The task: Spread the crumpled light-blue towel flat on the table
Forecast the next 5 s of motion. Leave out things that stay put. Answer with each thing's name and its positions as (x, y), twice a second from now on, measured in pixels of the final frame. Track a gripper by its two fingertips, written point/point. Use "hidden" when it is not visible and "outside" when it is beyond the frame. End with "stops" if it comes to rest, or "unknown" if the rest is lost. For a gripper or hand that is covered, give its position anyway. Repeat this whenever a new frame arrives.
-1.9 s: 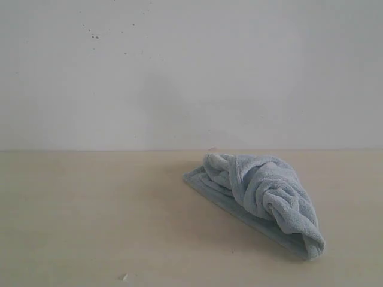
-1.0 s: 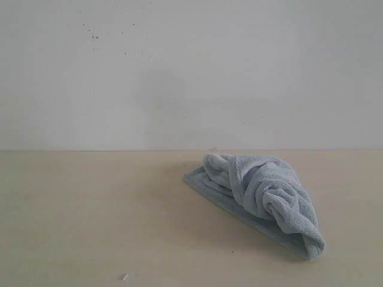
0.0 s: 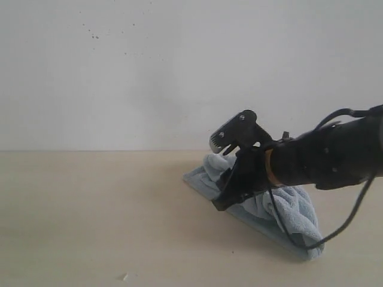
light-blue towel: (264, 200) (266, 203) (292, 201) (325, 216) (340, 227) (340, 227) (339, 226) (331, 220) (297, 235) (277, 244) (278, 243)
robot's right gripper: (216, 185)/(234, 169) (237, 195)/(245, 185) (285, 149)/(286, 148) outside (332, 184)/(354, 176) (306, 197)/(321, 187) (304, 228)/(308, 223) (280, 161)/(281, 161) (254, 187)/(263, 181) (250, 206)/(263, 194) (245, 251)/(259, 222)

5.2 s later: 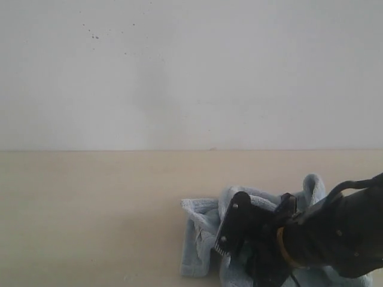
light-blue towel: (278, 243) (277, 245) (280, 238) (297, 237) (297, 239) (297, 239) (297, 239) (297, 239) (299, 238) (300, 237) (300, 242)
robot's right gripper: (245, 269)/(255, 237) (230, 241)/(238, 217) (314, 163)/(314, 163) outside (324, 173)/(342, 167) (299, 167)/(322, 164) (304, 171)/(326, 167) (302, 182)/(324, 178) (305, 173)/(305, 173) (353, 148)/(353, 148) outside

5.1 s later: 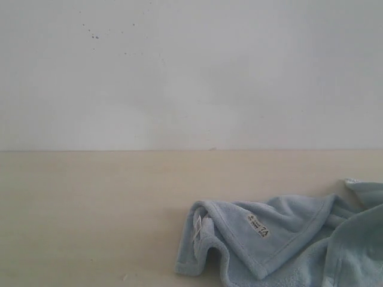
robot's left gripper: outside outside outside outside outside (115, 211)/(118, 211) (154, 243)/(174, 242) (171, 242)/(192, 245) (175, 258)/(197, 262) (190, 268)/(193, 269) (174, 239)/(176, 239)

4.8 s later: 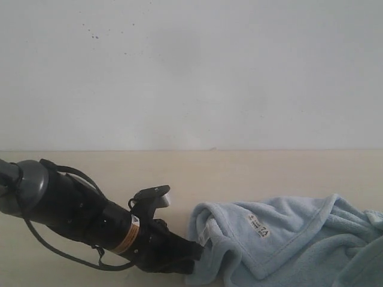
light-blue towel: (302, 247) (299, 247) (299, 247) (299, 247) (288, 249) (268, 253) (249, 256) (242, 262) stops
robot's left gripper: (190, 268)/(192, 268) (122, 241)/(124, 241) (176, 232)/(177, 233) (171, 247)/(191, 264) (183, 262)/(192, 269) (143, 251)/(145, 252) (77, 252)/(79, 253) (47, 262)/(49, 262) (46, 266)/(48, 267) (45, 266)/(48, 266) (46, 270)/(48, 271)
robot's right gripper: outside outside outside outside outside outside outside outside outside (315, 214)/(343, 210) (365, 219)/outside

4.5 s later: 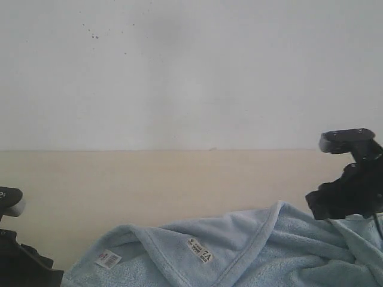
light-blue towel: (242, 262) (242, 262) (242, 262) (242, 262) (242, 262) (244, 262) (238, 256) (232, 254) (227, 254) (227, 254) (210, 250)
robot's left gripper: (45, 266)/(48, 266) (46, 270)/(48, 271) outside (63, 263)/(89, 269) (62, 277)/(87, 285) outside (84, 247)/(87, 248) (68, 225)/(71, 225) (68, 226)/(71, 226) (67, 225)/(71, 226) (62, 213)/(65, 213)
robot's right gripper: (315, 214)/(343, 210) (365, 219)/outside outside outside outside outside outside stops

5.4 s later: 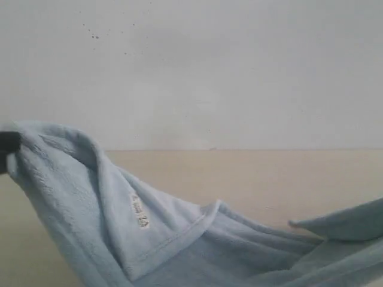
light-blue towel: (177, 242) (167, 237) (157, 231) (170, 239) (188, 250) (206, 261) (205, 258) (174, 222) (180, 182) (178, 199) (177, 217)
robot's left gripper: (11, 139)/(15, 139) outside outside outside (12, 151)/(16, 150) (22, 189)/(25, 188) (27, 180)/(30, 179) outside outside outside outside
robot's right gripper: outside outside outside outside outside outside (357, 136)/(358, 136) (363, 98)/(364, 97) outside outside (350, 125)/(351, 124)

